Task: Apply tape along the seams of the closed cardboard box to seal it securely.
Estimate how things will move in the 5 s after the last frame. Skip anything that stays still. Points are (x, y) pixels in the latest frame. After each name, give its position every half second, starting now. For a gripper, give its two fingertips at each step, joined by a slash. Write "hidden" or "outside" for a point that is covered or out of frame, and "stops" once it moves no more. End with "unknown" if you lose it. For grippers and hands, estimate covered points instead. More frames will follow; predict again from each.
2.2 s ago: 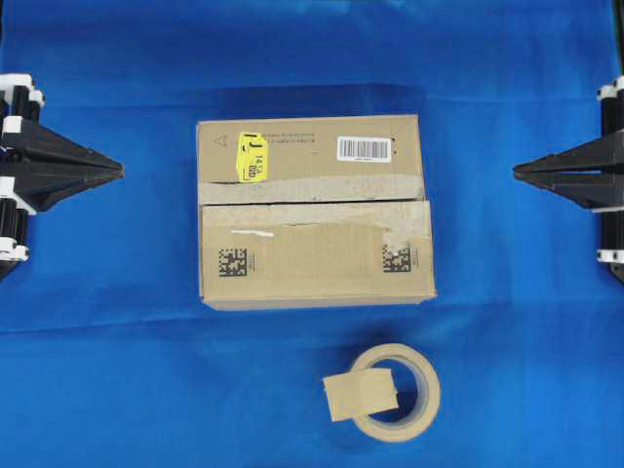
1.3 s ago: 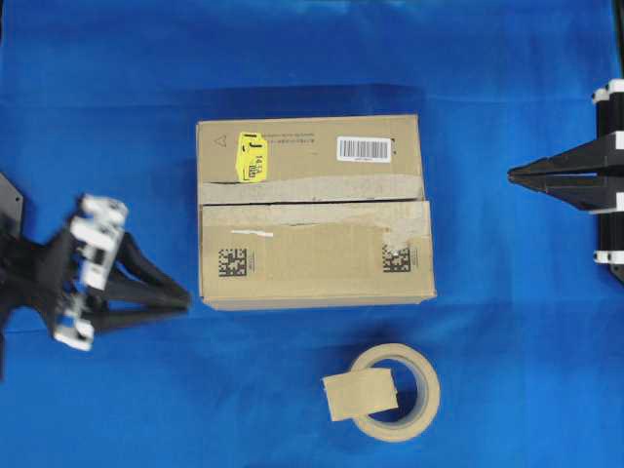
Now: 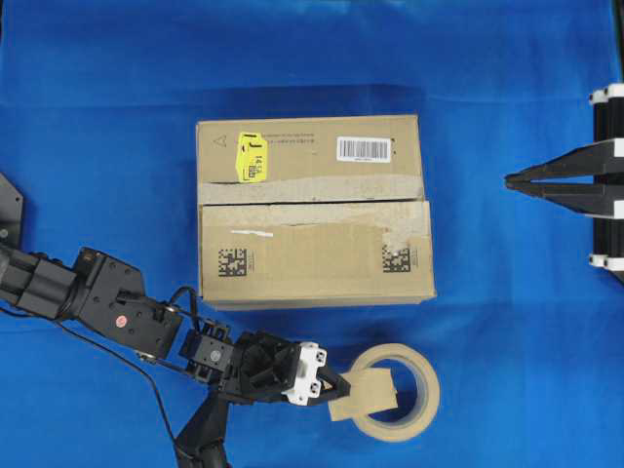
beige tape strip: (361, 394) (348, 376) (335, 359) (342, 212) (334, 208) (326, 210) (317, 203) (314, 200) stops
robot's left gripper: (353, 403)/(327, 402) (338, 405)/(335, 405) (331, 377)/(329, 377) (332, 226)/(331, 228) (332, 213)/(331, 215) (313, 215)/(311, 217) (309, 205)/(307, 207) (302, 210)/(299, 211) stops
robot's right gripper: (518, 191)/(518, 181) (518, 191)/(518, 181) (513, 193)/(513, 183) (507, 195)/(506, 186) (501, 197)/(501, 188) (491, 201)/(490, 191) (478, 204)/(477, 195) (456, 207)/(455, 198) (370, 212)/(371, 163) (324, 213)/(326, 174) (316, 217)/(318, 181)

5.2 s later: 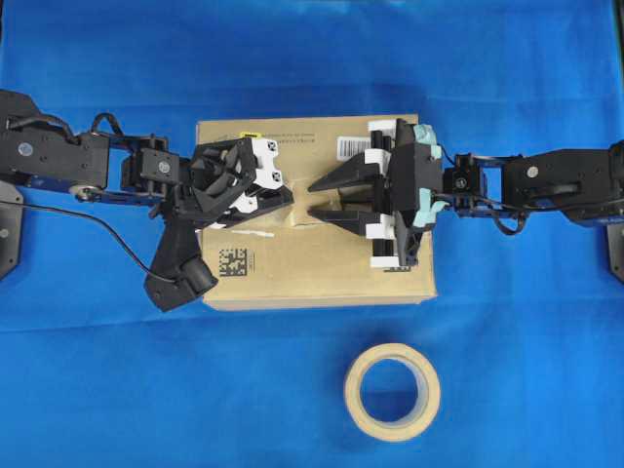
robot's left gripper: (300, 208)/(297, 209) (292, 211)/(289, 212) (304, 204)/(279, 217) (305, 190)/(279, 204) (301, 184)/(273, 198) (294, 184)/(265, 198) (290, 177)/(262, 193) (308, 166)/(297, 204) (310, 192)/(310, 197) (315, 195)/(314, 199) (308, 191)/(308, 195)
robot's right gripper: (316, 217)/(317, 182) (316, 217)/(318, 182) (316, 216)/(319, 182) (317, 217)/(319, 182) (318, 217)/(320, 182) (318, 217)/(321, 183) (318, 217)/(321, 183) (318, 215)/(320, 182) (315, 193)/(316, 186) (304, 190)/(305, 183) (313, 194)/(314, 188)

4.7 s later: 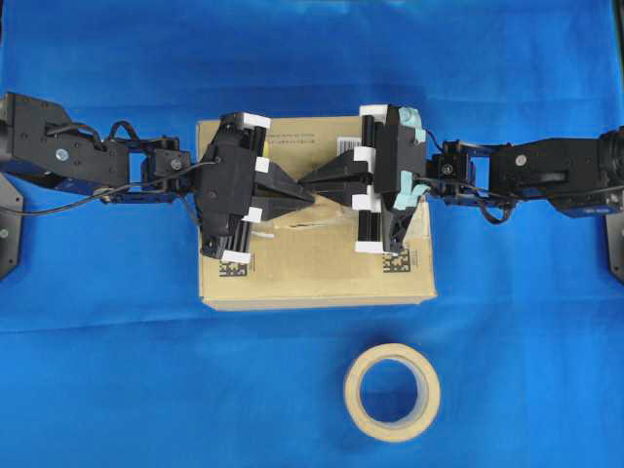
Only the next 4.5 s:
robot's left gripper: (315, 190)/(314, 194) (296, 193)/(296, 197) (279, 195)/(278, 199) (314, 213)/(314, 217) (318, 234)/(317, 238) (285, 234)/(285, 238) (283, 236)/(283, 240) (253, 225)/(253, 229) (148, 199)/(148, 204) (111, 207)/(111, 211)
robot's right gripper: (306, 191)/(307, 184) (317, 197)/(318, 190) (338, 199)/(339, 192) (315, 201)/(316, 194) (306, 215)/(306, 209) (333, 222)/(333, 216) (354, 219)/(354, 212) (413, 202)/(413, 194) (504, 209)/(503, 202) (518, 219)/(517, 211)

